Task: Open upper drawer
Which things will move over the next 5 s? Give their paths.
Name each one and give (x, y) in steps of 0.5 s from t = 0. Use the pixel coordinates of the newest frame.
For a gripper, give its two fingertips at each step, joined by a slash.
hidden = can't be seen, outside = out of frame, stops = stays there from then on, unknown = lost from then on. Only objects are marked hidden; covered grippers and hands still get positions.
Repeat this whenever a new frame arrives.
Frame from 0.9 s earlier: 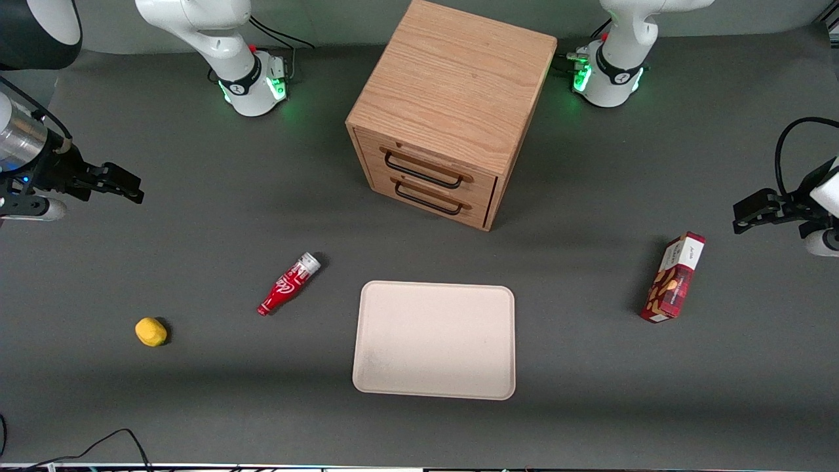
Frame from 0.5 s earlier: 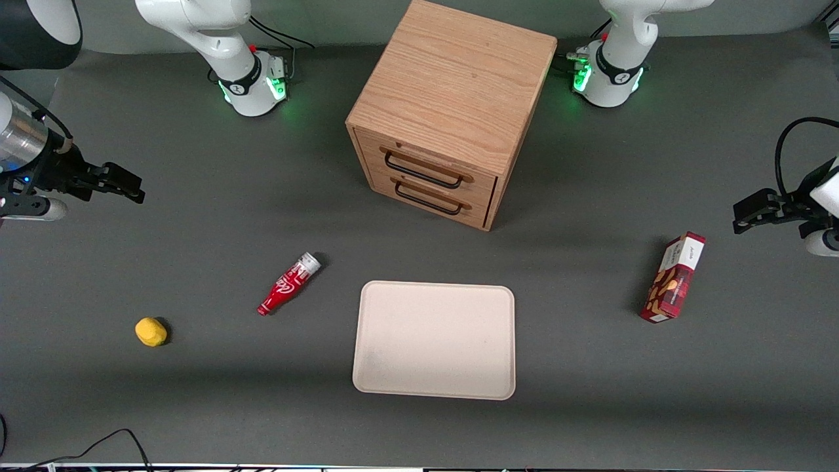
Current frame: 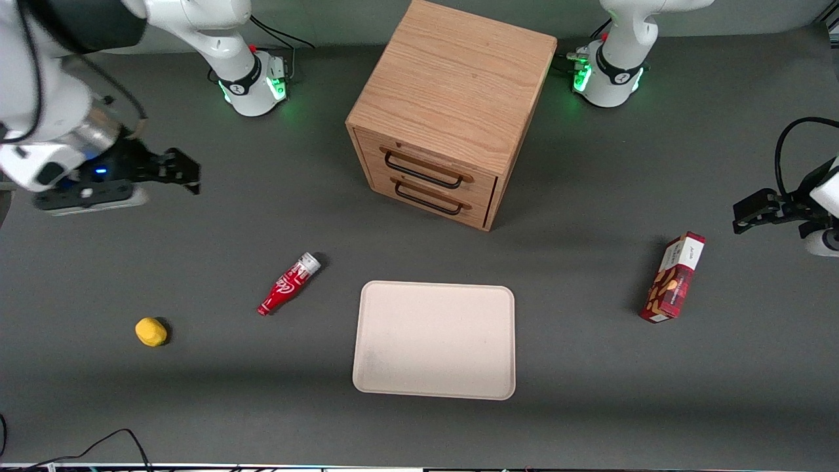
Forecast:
upper wooden drawer with black handle: (446, 111) (446, 111) (446, 111) (446, 111) (445, 112) (443, 117) (439, 128) (430, 149) (420, 175) (411, 196) (407, 204)
gripper: (146, 198)/(197, 190) (301, 182)/(343, 155) (387, 190)/(417, 155) (399, 197)/(424, 161) (402, 207)/(425, 171) (402, 217)/(422, 181) (393, 232)/(413, 196) (377, 252)/(398, 216) (361, 281)/(385, 244) (347, 302)/(372, 264) (339, 314)/(366, 277)

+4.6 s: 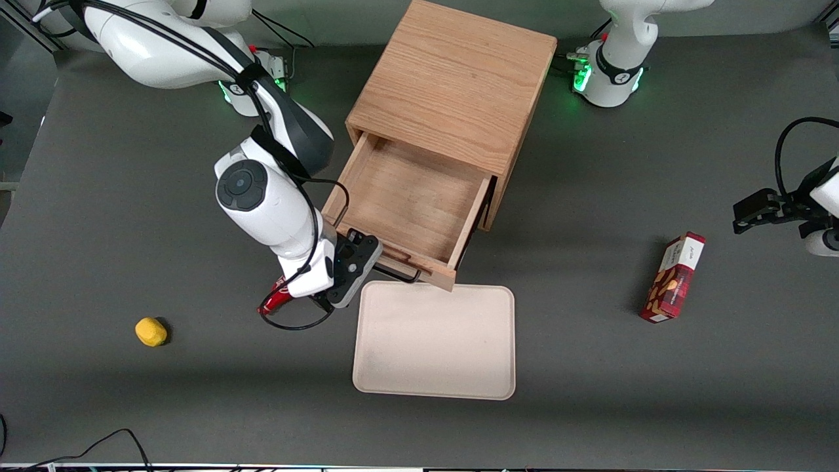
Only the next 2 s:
upper wooden drawer with black handle: (409, 199) (407, 205) (405, 211) stops
gripper: (346, 304)/(371, 266) (338, 315)/(365, 279) (338, 317)/(367, 281) (341, 317)/(372, 285) (241, 286)/(282, 259)

